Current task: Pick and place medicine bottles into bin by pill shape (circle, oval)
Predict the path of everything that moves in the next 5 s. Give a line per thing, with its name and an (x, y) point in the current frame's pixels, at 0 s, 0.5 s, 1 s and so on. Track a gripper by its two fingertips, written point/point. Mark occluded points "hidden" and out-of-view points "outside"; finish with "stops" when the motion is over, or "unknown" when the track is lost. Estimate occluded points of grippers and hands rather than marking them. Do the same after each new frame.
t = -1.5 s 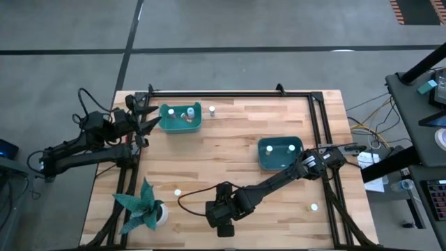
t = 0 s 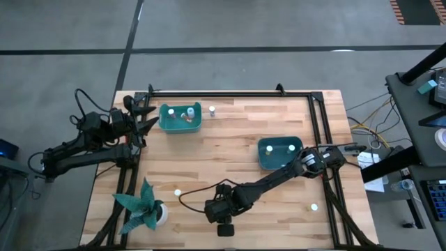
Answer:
robot's right gripper: (216, 219)/(216, 213) (225, 201)/(226, 195) (239, 180)/(241, 174) (265, 160)/(267, 156) (280, 146)/(283, 143) (278, 146)/(281, 142) (275, 148)/(278, 144) stops

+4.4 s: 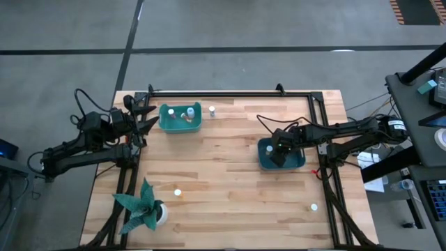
robot's left gripper: (161, 108)/(164, 116) (162, 108)/(164, 116) (162, 108)/(164, 116) (162, 108)/(164, 116) (162, 108)/(164, 117) (171, 110)/(173, 119) (190, 108)/(192, 115) (207, 108)/(209, 116) (211, 111)/(213, 119) (213, 110)/(215, 117) (218, 104)/(218, 111)
robot's right gripper: (273, 151)/(276, 146) (272, 150)/(276, 146) (274, 150)/(277, 145) (275, 146)/(278, 141) (259, 145)/(262, 139) (250, 145)/(250, 139) (260, 141)/(260, 135) (265, 133)/(266, 127) (268, 130)/(269, 124) (275, 129)/(275, 124) (274, 130)/(275, 124)

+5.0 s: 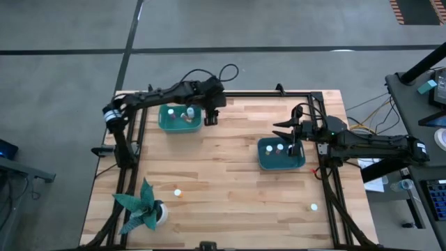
robot's left gripper: (218, 104)/(218, 111) (213, 101)/(214, 108) (213, 98)/(214, 108) (213, 102)/(214, 111) (213, 105)/(214, 114) (213, 106)/(213, 111) (212, 105)/(212, 109) (209, 100)/(210, 104) (190, 106)/(191, 110) (179, 112)/(181, 115) (172, 109)/(174, 112)
robot's right gripper: (274, 130)/(275, 124) (274, 130)/(275, 124) (274, 130)/(275, 124) (274, 130)/(274, 125) (274, 131)/(274, 125) (274, 131)/(274, 125) (274, 131)/(274, 125) (274, 130)/(274, 125) (274, 130)/(274, 125) (275, 127)/(276, 121) (276, 120)/(278, 114)

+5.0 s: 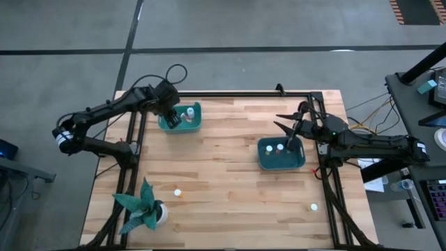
robot's left gripper: (172, 109)/(174, 112) (170, 115)/(173, 119) (169, 115)/(171, 118) (168, 116)/(171, 120) (167, 113)/(171, 118) (177, 103)/(181, 109) (196, 108)/(198, 116) (208, 124)/(209, 133) (208, 124)/(209, 132) (210, 119)/(211, 128) (209, 120)/(210, 128)
robot's right gripper: (276, 120)/(278, 114) (278, 113)/(281, 108) (279, 112)/(282, 107) (278, 113)/(281, 108) (278, 113)/(281, 108) (277, 114)/(280, 109) (277, 129)/(276, 124) (269, 151)/(267, 146) (260, 178)/(260, 174) (282, 198)/(285, 195) (309, 214)/(314, 212)

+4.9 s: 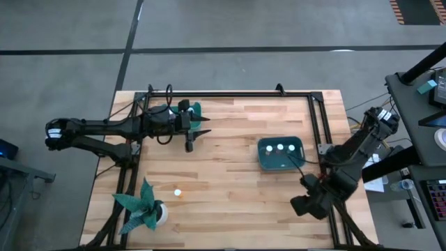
robot's right gripper: (305, 211)/(309, 209) (313, 213)/(320, 211) (313, 212)/(323, 208) (312, 216)/(321, 211) (313, 215)/(319, 212) (312, 215)/(317, 213) (291, 209)/(295, 207) (272, 188)/(276, 185) (281, 163)/(286, 160) (281, 158)/(285, 155) (284, 158)/(288, 155)

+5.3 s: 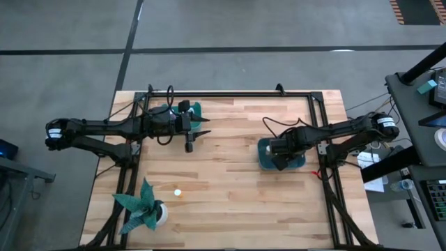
robot's left gripper: (209, 120)/(210, 129) (209, 120)/(210, 129) (209, 120)/(210, 129) (209, 120)/(210, 129) (209, 120)/(210, 129) (209, 120)/(210, 129) (209, 123)/(211, 132) (211, 134)/(212, 142) (218, 145)/(220, 151) (205, 164)/(209, 170) (180, 183)/(185, 188)
robot's right gripper: (285, 159)/(289, 156) (282, 160)/(286, 157) (281, 160)/(286, 156) (282, 159)/(288, 154) (267, 148)/(271, 143) (245, 155)/(247, 149) (244, 159)/(245, 152) (257, 150)/(257, 143) (262, 148)/(262, 140) stops

